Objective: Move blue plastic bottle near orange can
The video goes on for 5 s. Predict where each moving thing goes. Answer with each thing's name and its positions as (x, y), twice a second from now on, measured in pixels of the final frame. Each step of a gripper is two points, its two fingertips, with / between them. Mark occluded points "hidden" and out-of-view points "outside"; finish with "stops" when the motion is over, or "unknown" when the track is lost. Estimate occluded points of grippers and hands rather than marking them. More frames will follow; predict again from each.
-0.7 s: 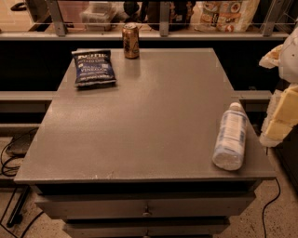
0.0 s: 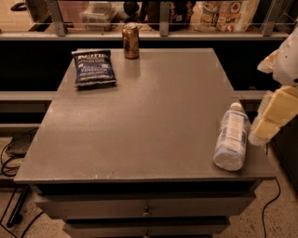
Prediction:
clear plastic bottle with blue label: (232, 139) (231, 138) (230, 138) (238, 136) (245, 134) (234, 116) (224, 101) (214, 87) (204, 74) (185, 59) (170, 55)
robot gripper with yellow fingers: (255, 141)/(259, 68) (233, 137)/(252, 86) (211, 132)/(246, 103) (216, 139)/(244, 115) (220, 145)/(243, 126) (216, 125)/(234, 108) (209, 109)/(225, 94) (200, 95)/(216, 81) (192, 81)/(208, 68) (173, 63)/(193, 56) (159, 58)/(180, 54)

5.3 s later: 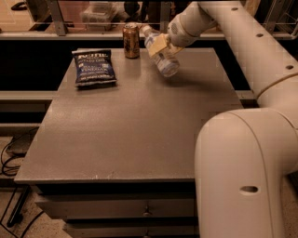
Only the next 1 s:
clear plastic bottle with blue label: (161, 52) (157, 57) (153, 65)
robot gripper with yellow fingers: (151, 55)/(171, 53) (146, 56)/(170, 56) (139, 55)/(173, 58)

